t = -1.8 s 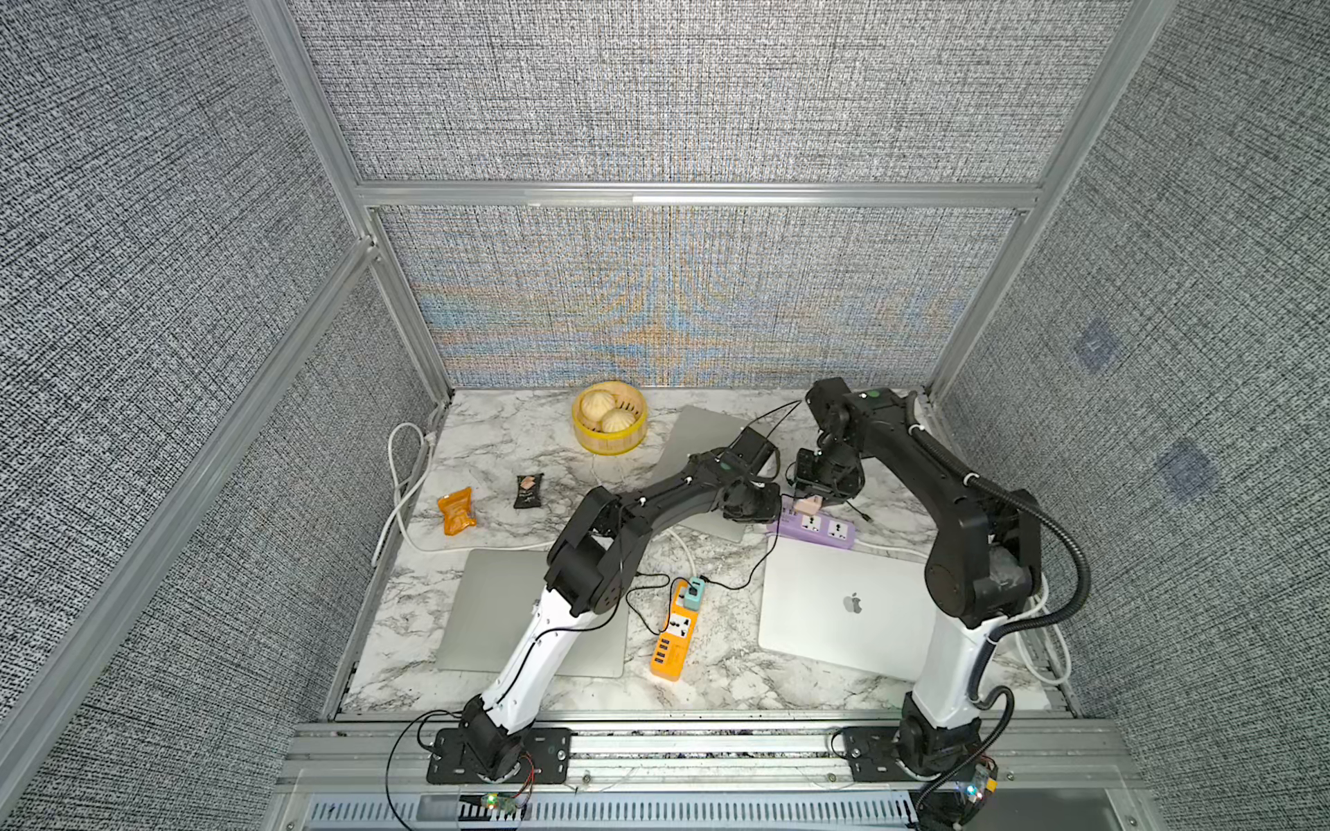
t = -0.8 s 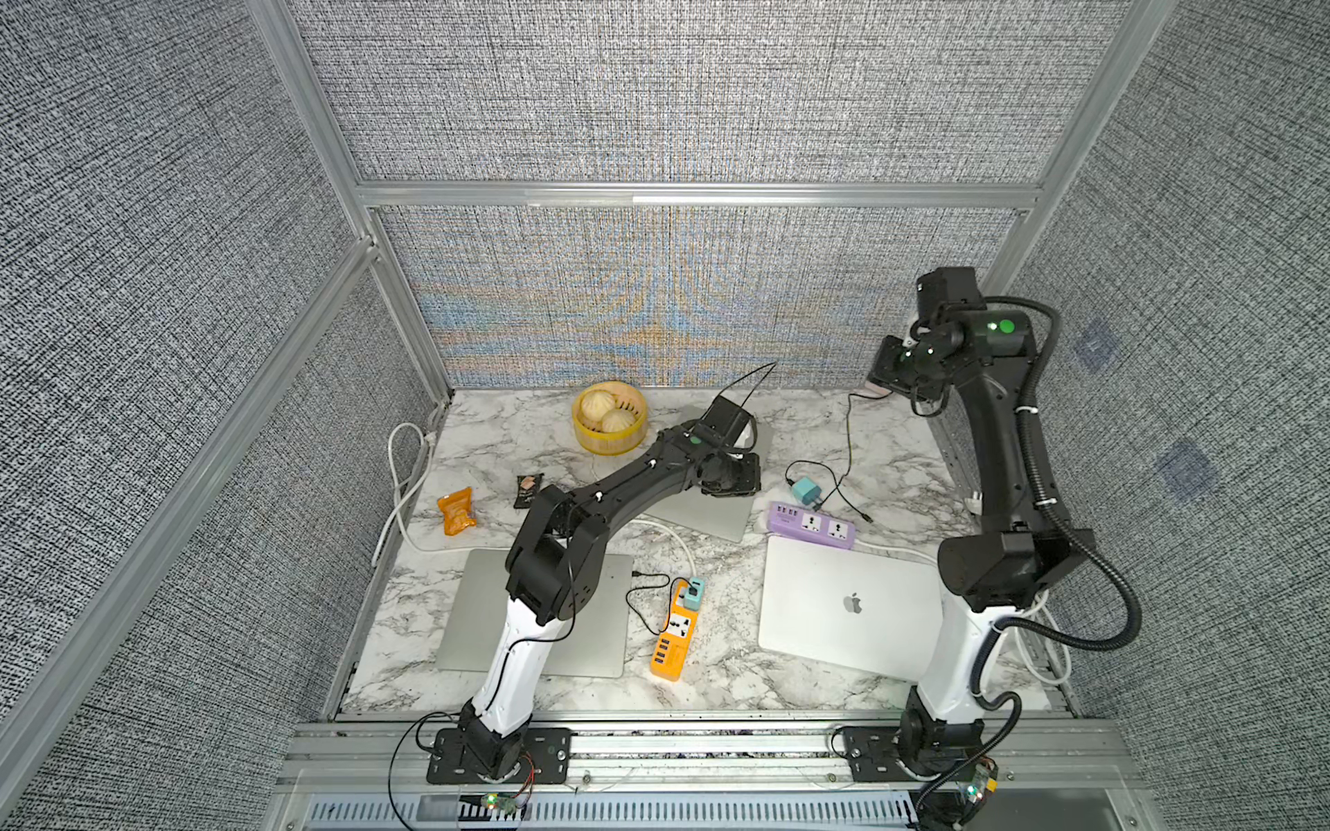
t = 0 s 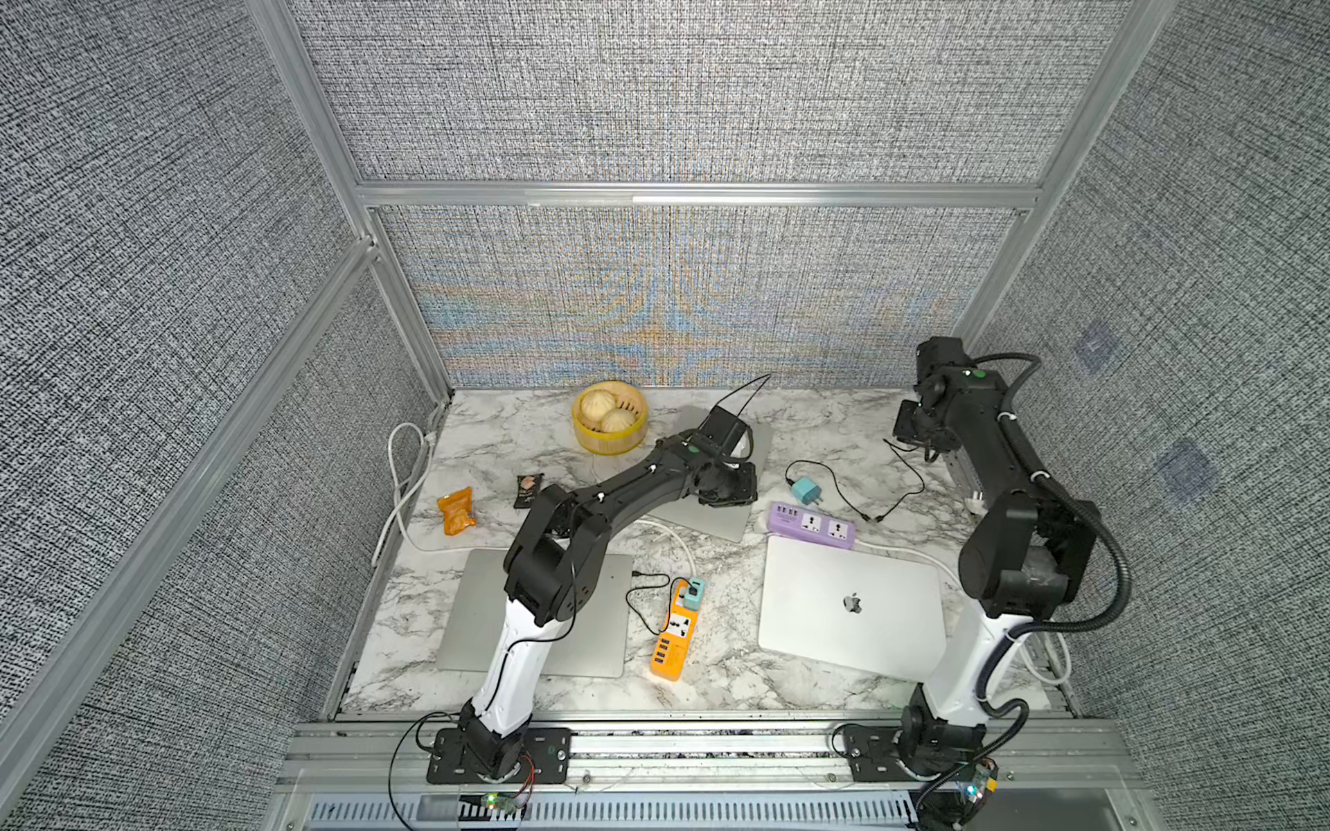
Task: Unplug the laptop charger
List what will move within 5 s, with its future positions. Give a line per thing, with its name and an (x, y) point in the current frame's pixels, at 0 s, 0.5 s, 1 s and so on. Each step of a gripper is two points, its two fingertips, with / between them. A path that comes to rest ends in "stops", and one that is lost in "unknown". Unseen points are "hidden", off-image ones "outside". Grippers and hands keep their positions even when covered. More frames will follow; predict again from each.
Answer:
robot's left gripper: (747, 497)/(756, 496) (744, 504)/(753, 503) (743, 504)/(752, 503) (743, 504)/(752, 503) (743, 503)/(752, 502) (742, 500)/(751, 499) (727, 502)/(738, 502) (669, 534)/(683, 532) (623, 572)/(637, 568) (596, 593)/(608, 586) (604, 585)/(615, 577)
robot's right gripper: (912, 438)/(934, 443) (891, 461)/(910, 465) (884, 464)/(903, 468) (888, 465)/(907, 468) (890, 473)/(910, 476) (888, 480)/(914, 484) (878, 469)/(906, 476) (770, 475)/(797, 471) (672, 521)/(689, 507) (650, 559)/(658, 545) (644, 574)/(648, 564)

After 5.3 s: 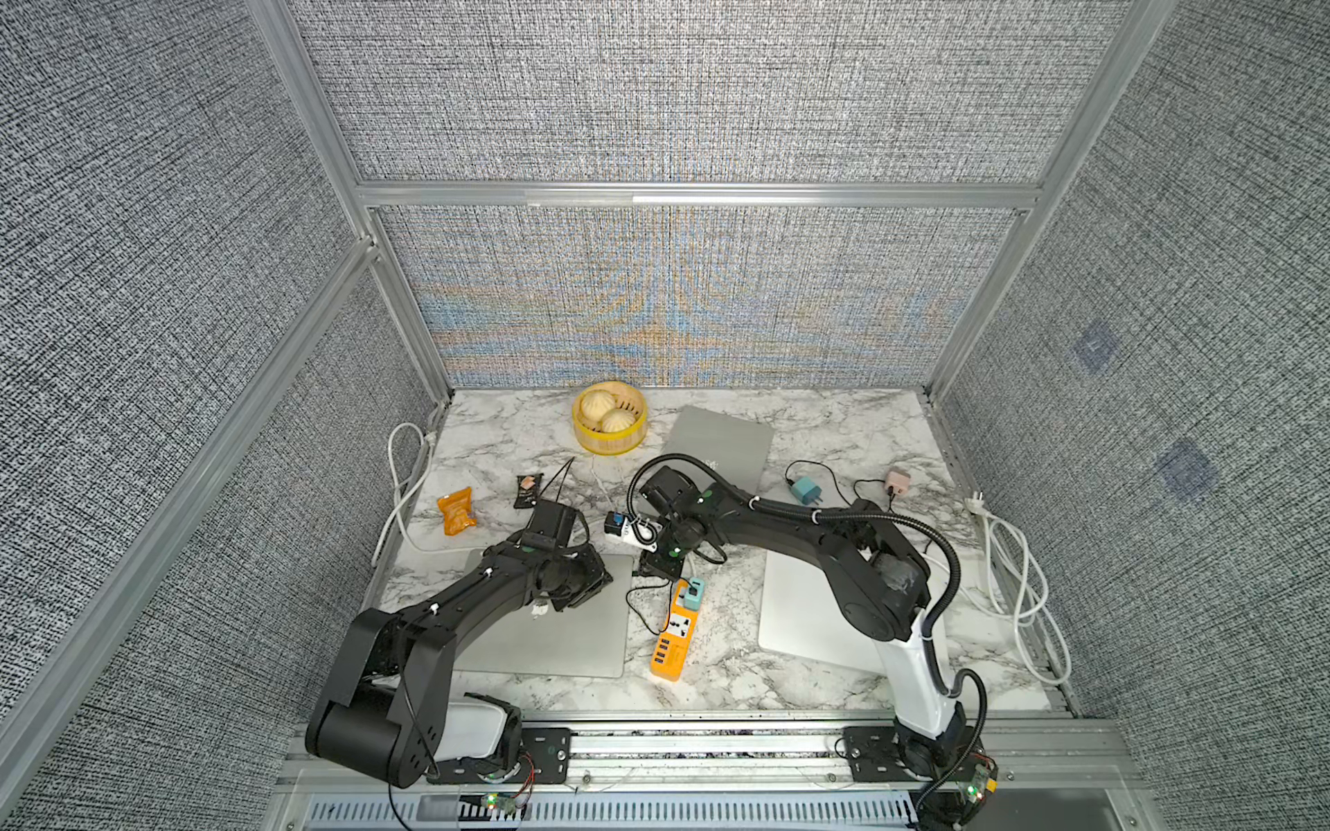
robot's left gripper: (600, 588)/(610, 580) (604, 588)/(613, 580) (606, 588)/(614, 580) (607, 587)/(615, 579) (605, 585)/(613, 577) (611, 580)/(619, 572) (651, 584)/(658, 579) (663, 601)/(670, 596) stops
robot's right gripper: (641, 575)/(644, 565) (640, 581)/(642, 571) (636, 578)/(636, 574) (642, 578)/(642, 576) (643, 570)/(645, 559) (673, 549)/(680, 532) (716, 593)/(735, 562) (697, 610)/(716, 574) (691, 608)/(710, 572) (686, 604)/(702, 570) (689, 603)/(700, 576)

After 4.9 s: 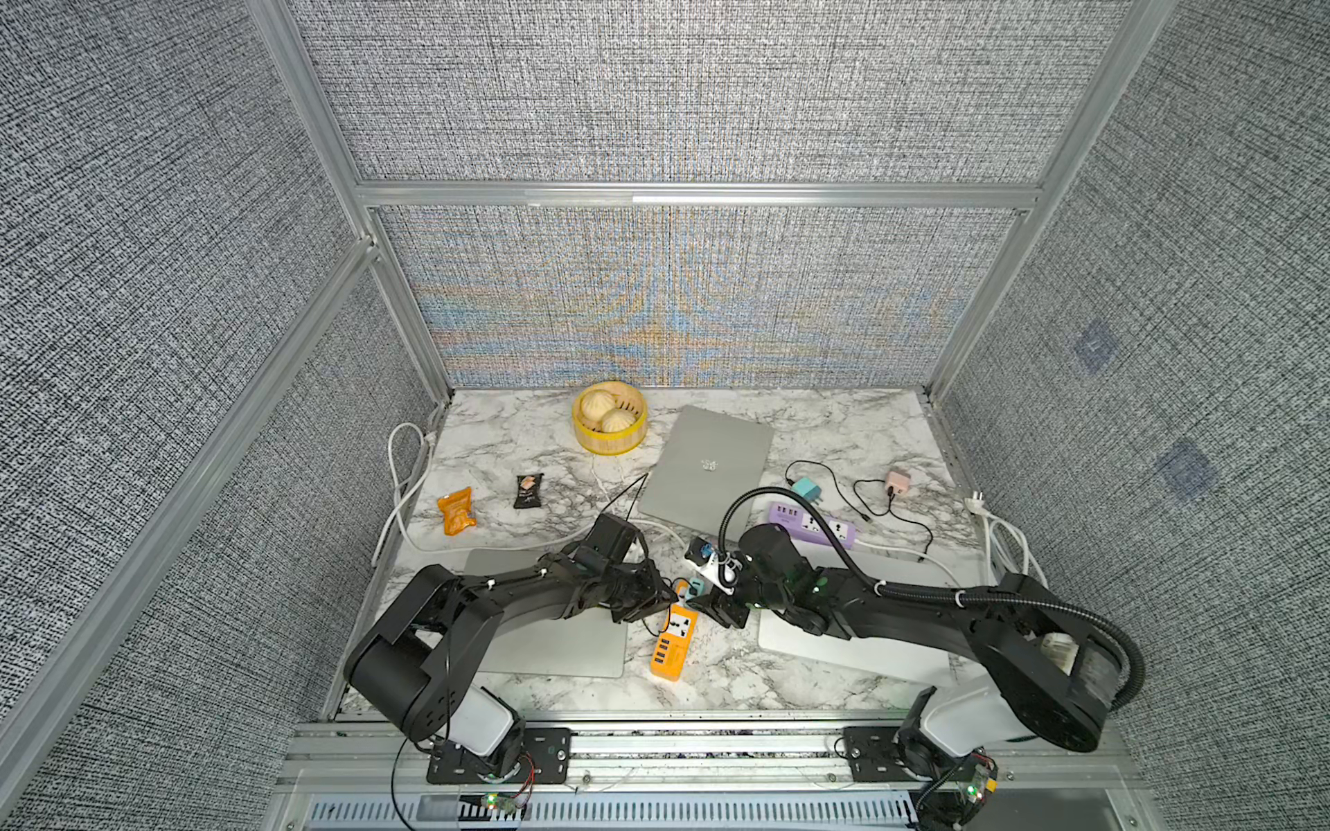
teal charger with black cable: (692, 594) (692, 594) (692, 594) (695, 592) (696, 590) (696, 590) (696, 590) (696, 590) (698, 588) (702, 573) (712, 558)
robot's left gripper: (668, 605)/(675, 600) (669, 604)/(676, 599) (670, 603)/(677, 599) (672, 602)/(679, 597) (672, 602)/(679, 597) (672, 602)/(679, 597) (673, 600)/(680, 596) (675, 599)/(682, 595) (675, 599)/(682, 594) (671, 591)/(678, 586) (663, 572)/(671, 568)
robot's right gripper: (688, 603)/(700, 575) (687, 603)/(696, 579) (690, 601)/(695, 586) (691, 601)/(698, 583) (691, 599)/(698, 582) (690, 598)/(697, 581) (689, 599)/(696, 581) (690, 598)/(697, 580) (690, 595)/(698, 578) (688, 580)/(696, 563) (708, 571)/(717, 553)

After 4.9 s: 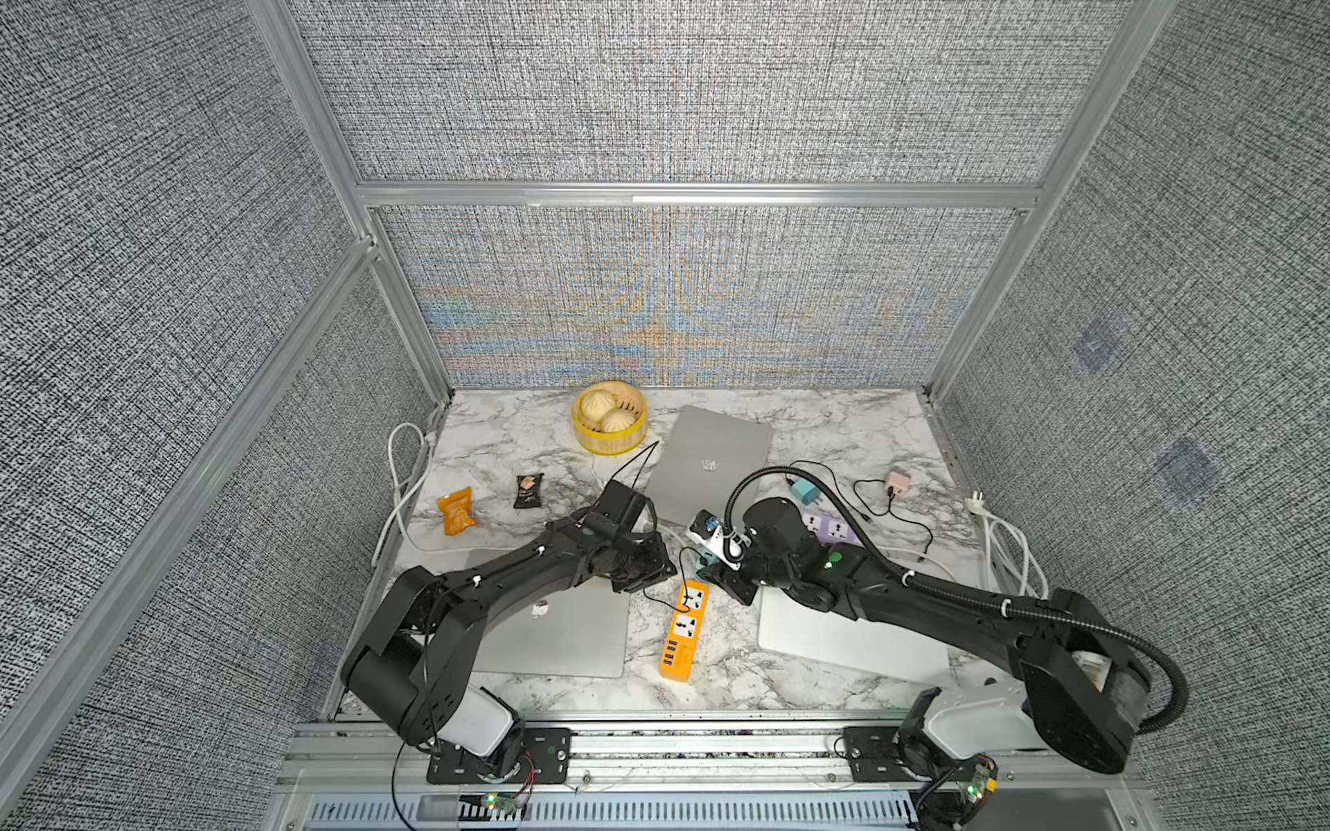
teal charger with black cable: (711, 567) (717, 532) (725, 540) hidden hidden hidden hidden (721, 563) stops
robot's left gripper: (667, 576)/(675, 572) (655, 572)/(663, 567) (647, 571)/(655, 566) (636, 570)/(644, 565) (633, 575)/(640, 570) (634, 575)/(641, 570) (633, 575)/(640, 570) (631, 575)/(638, 570) (610, 546)/(651, 527) (544, 506)/(598, 504) (490, 524)/(544, 521)
robot's right gripper: (700, 572)/(709, 555) (710, 531)/(722, 515) (721, 538)/(733, 523) (727, 560)/(738, 544) (725, 573)/(735, 557) (724, 572)/(733, 557) (722, 570)/(732, 554) (718, 572)/(732, 549) (726, 549)/(764, 513) (815, 513)/(869, 508) (851, 518)/(904, 523)

